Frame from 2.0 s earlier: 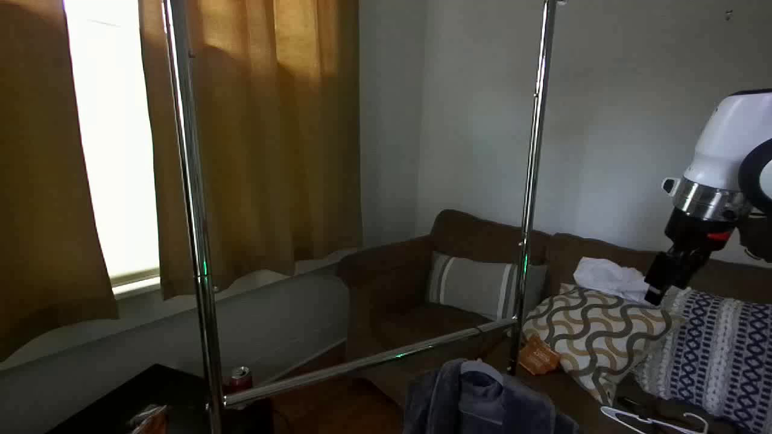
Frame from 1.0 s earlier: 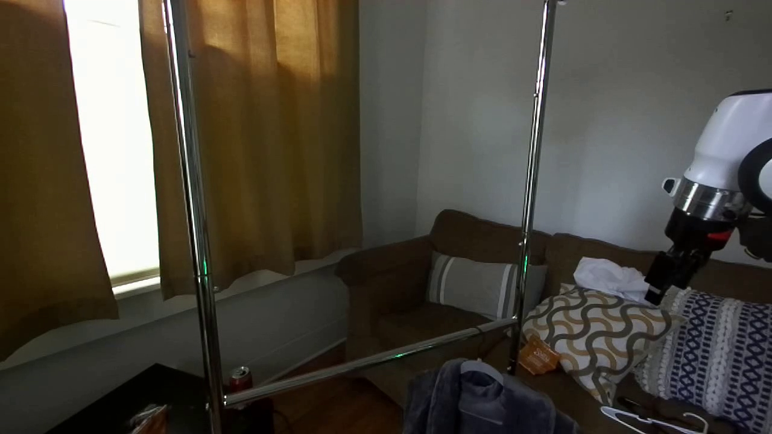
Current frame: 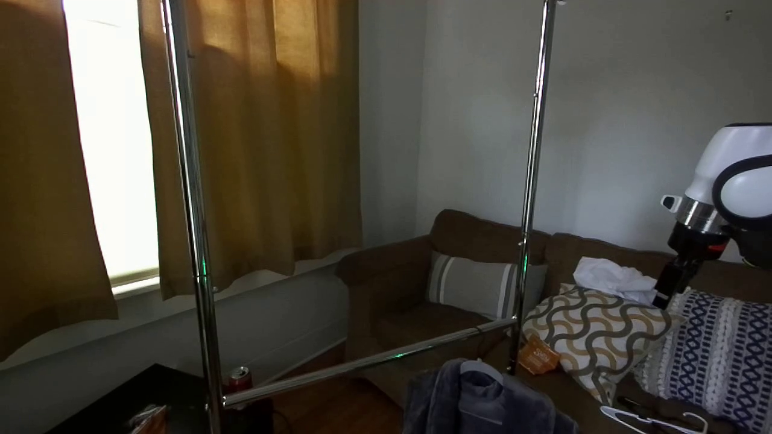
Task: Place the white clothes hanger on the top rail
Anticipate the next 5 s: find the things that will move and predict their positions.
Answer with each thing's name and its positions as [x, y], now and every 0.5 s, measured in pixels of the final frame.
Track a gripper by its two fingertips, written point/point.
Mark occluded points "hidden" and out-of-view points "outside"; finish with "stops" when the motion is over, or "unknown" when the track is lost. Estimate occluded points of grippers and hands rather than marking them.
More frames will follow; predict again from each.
gripper: [676, 292]/[660, 308] [674, 291]/[659, 306] [674, 291]/[659, 306] [674, 291]/[659, 306] [695, 304]/[682, 319] [721, 322]/[716, 338] [729, 353]/[710, 361] [729, 356]/[703, 359] [739, 385]/[708, 385] [740, 414]/[711, 417] outside

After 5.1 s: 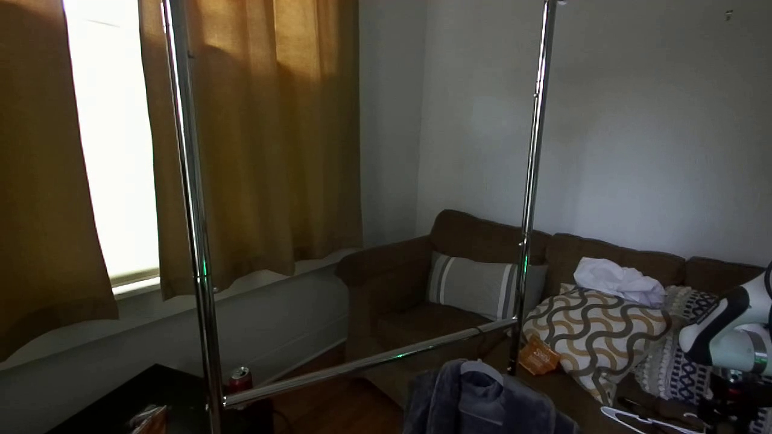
white plastic clothes hanger: [663, 428] [663, 428] [663, 428] [663, 428] [663, 427] [664, 423] [666, 417] [677, 406] [679, 394] [675, 380] [669, 367]
gripper: outside outside outside outside outside outside [712, 422]/[710, 423] [709, 403]/[708, 404] [712, 390]/[711, 391] [711, 376]/[709, 378] [708, 374]/[706, 376]

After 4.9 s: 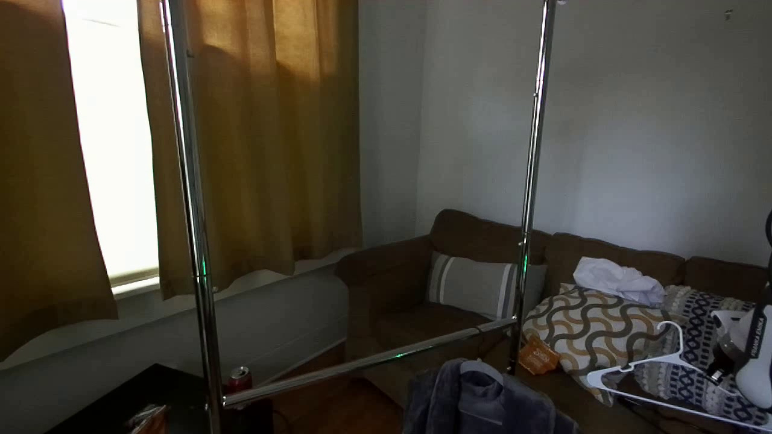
white plastic clothes hanger: [672, 379] [660, 337] [644, 311] [627, 281] [606, 252] [601, 249] [589, 222] [585, 182] [591, 174] [597, 169] [607, 167]
gripper: [709, 376]/[707, 378] [690, 331]/[689, 333] [678, 305]/[677, 307] [664, 272]/[663, 275] [642, 241]/[641, 244] [637, 239]/[636, 242] [624, 205]/[623, 209] [625, 166]/[624, 169] [606, 119]/[605, 123] [601, 136]/[600, 139] [619, 146]/[619, 149]

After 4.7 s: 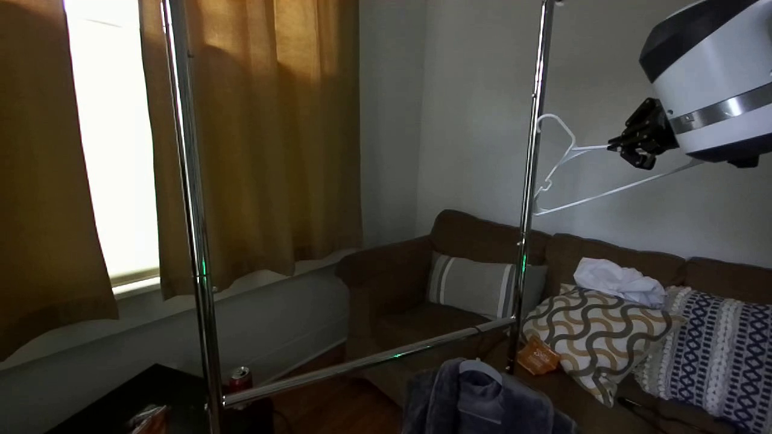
white plastic clothes hanger: [600, 166] [613, 168] [622, 170] [620, 178] [617, 204] [606, 221] [610, 157] [614, 93] [616, 50] [589, 39] [563, 18]
gripper: [610, 144]/[610, 147] [631, 144]/[630, 148] [633, 144]/[632, 148] [634, 148]/[634, 152] [633, 180]/[633, 184] [621, 196]/[621, 201] [630, 140]/[629, 144] [649, 59]/[647, 64] [653, 11]/[650, 16] [610, 4]/[608, 9] outside

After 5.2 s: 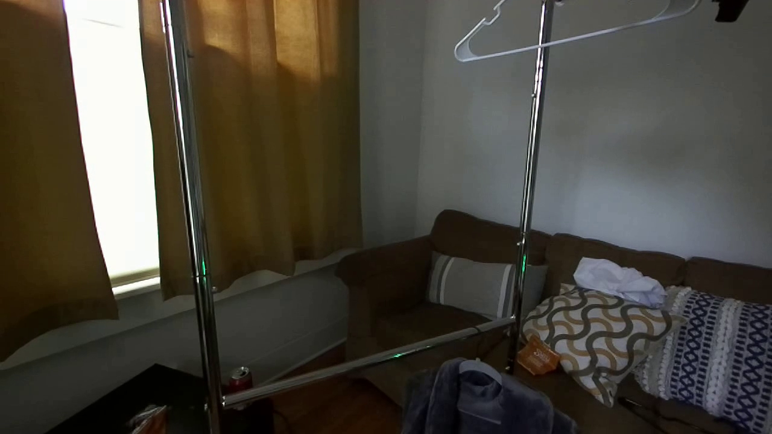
white plastic clothes hanger: [564, 10] [555, 20] [538, 36] [524, 41] [511, 46] [498, 51] [493, 58] [502, 58] [499, 53] stops
gripper: outside outside [560, 5]/[558, 9] [548, 24]/[546, 27] [536, 14]/[533, 17] [526, 32]/[524, 35] [525, 37]/[518, 46] [550, 14]/[527, 45] [585, 7]/[558, 50] [604, 18]/[579, 66] [610, 29]/[592, 82]

